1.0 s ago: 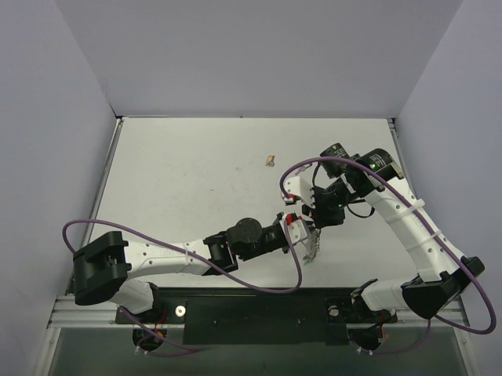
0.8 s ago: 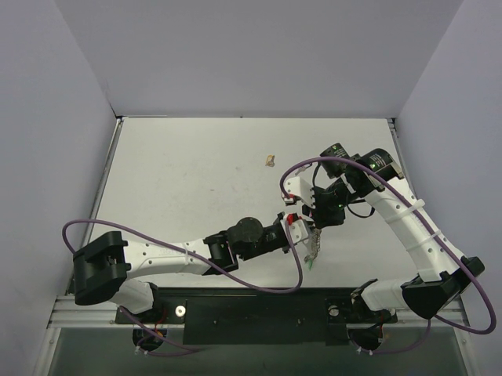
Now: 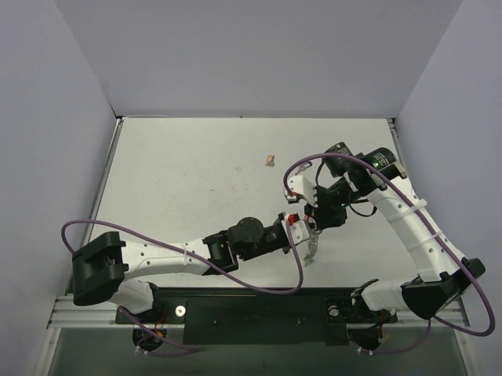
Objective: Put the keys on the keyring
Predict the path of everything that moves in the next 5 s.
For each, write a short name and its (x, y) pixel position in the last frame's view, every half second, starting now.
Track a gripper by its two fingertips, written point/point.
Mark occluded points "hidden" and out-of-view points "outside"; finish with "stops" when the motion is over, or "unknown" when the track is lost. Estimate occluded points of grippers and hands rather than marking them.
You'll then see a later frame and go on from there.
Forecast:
keyring holder with tagged keys: (311, 240) (300, 244) (302, 240) (303, 238) (302, 238) (300, 235) (295, 233) (300, 233) (309, 233) (298, 236) (256, 195)
robot's left gripper: (315, 225)/(315, 225) (305, 225)/(305, 225) (304, 221)/(304, 221) (305, 221)/(305, 221) (305, 221)/(305, 221) (305, 219)/(305, 219) (304, 217)/(304, 217) (304, 215)/(304, 215) (305, 216)/(305, 216) (303, 214)/(303, 214) (245, 172)/(245, 172)
robot's right gripper: (319, 228)/(318, 224) (323, 241)/(321, 228) (317, 239)/(315, 226) (315, 228)/(315, 216) (314, 228)/(314, 219) (311, 222)/(312, 219) (309, 223)/(309, 220) (313, 219)/(313, 216) (314, 220)/(314, 216) (316, 226)/(318, 212) (325, 232)/(331, 219)

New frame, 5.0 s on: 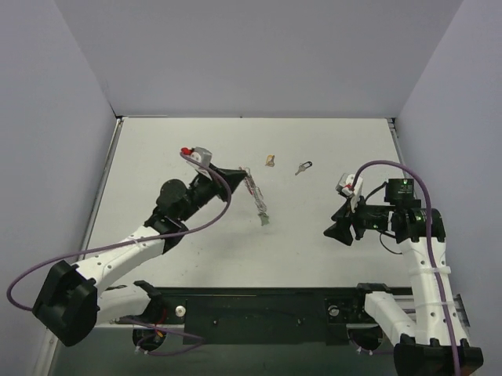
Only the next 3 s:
keyring holder with tagged keys: (256, 195) (181, 173) (163, 176) (165, 188) (164, 197) stops
robot's left gripper: (246, 173)/(246, 173) (161, 152)/(161, 152) (151, 171)/(151, 171) (148, 194)/(155, 188) (154, 188)/(167, 178) (156, 174)/(175, 172) (160, 182)/(180, 182)
robot's right gripper: (325, 232)/(331, 218) (322, 231)/(329, 218) (323, 230)/(330, 217) (323, 231)/(330, 217) (331, 225)/(345, 212) (372, 183)/(402, 191) (385, 178)/(414, 193)

